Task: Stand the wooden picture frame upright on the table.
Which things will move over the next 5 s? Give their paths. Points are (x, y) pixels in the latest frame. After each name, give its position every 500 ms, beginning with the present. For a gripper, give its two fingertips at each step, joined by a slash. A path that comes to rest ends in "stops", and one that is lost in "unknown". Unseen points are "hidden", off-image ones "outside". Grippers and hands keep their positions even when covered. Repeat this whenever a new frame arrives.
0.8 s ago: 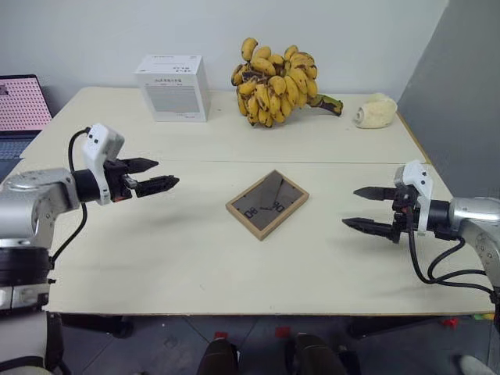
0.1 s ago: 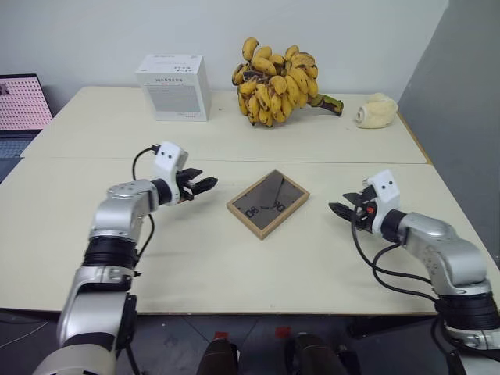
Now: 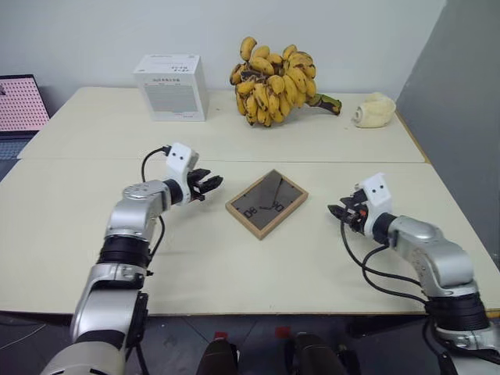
wooden picture frame: (267, 204) (263, 207) (257, 213) (251, 219) (250, 220) (246, 221) (242, 217) (241, 201) (236, 175) (240, 169) (241, 176)
left gripper: (223, 178)/(211, 171) (241, 205)/(237, 199) (221, 220)/(216, 220) (202, 235)/(196, 240) (224, 229)/(219, 236) (247, 226)/(242, 234) (245, 228)/(241, 234) (235, 220)/(232, 225) (228, 195)/(226, 201) (230, 191)/(228, 196) (231, 198)/(229, 203)
right gripper: (327, 206)/(340, 199) (291, 202)/(295, 197) (293, 205)/(297, 201) (295, 208)/(298, 205) (280, 211)/(284, 208) (270, 213)/(274, 211) (274, 211)/(278, 208) (288, 194)/(292, 191) (259, 156)/(269, 146) (225, 159)/(242, 145) (233, 176)/(246, 154)

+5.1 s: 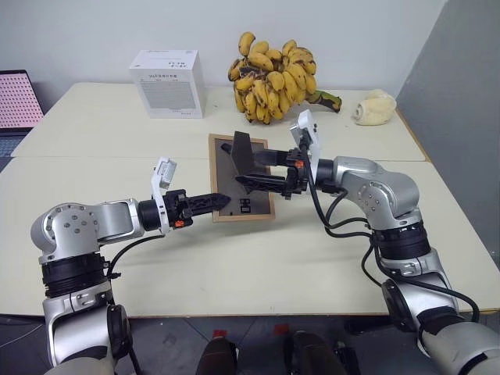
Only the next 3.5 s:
wooden picture frame: (241, 177) (252, 194) (265, 204) (271, 209) (273, 209) (271, 190) (269, 172) (268, 164)
left gripper: (231, 199)/(229, 205) (237, 214)/(234, 219) (249, 223)/(246, 228) (255, 229)/(252, 234) (255, 208)/(249, 223) (236, 203)/(222, 205) (218, 198)/(195, 188) (211, 195)/(184, 180)
right gripper: (235, 179)/(247, 156) (327, 202)/(335, 167) (296, 191)/(298, 162) (284, 195)/(281, 180) (287, 191)/(285, 184) (277, 190)/(279, 184) (267, 189)/(273, 184) (262, 191)/(275, 180)

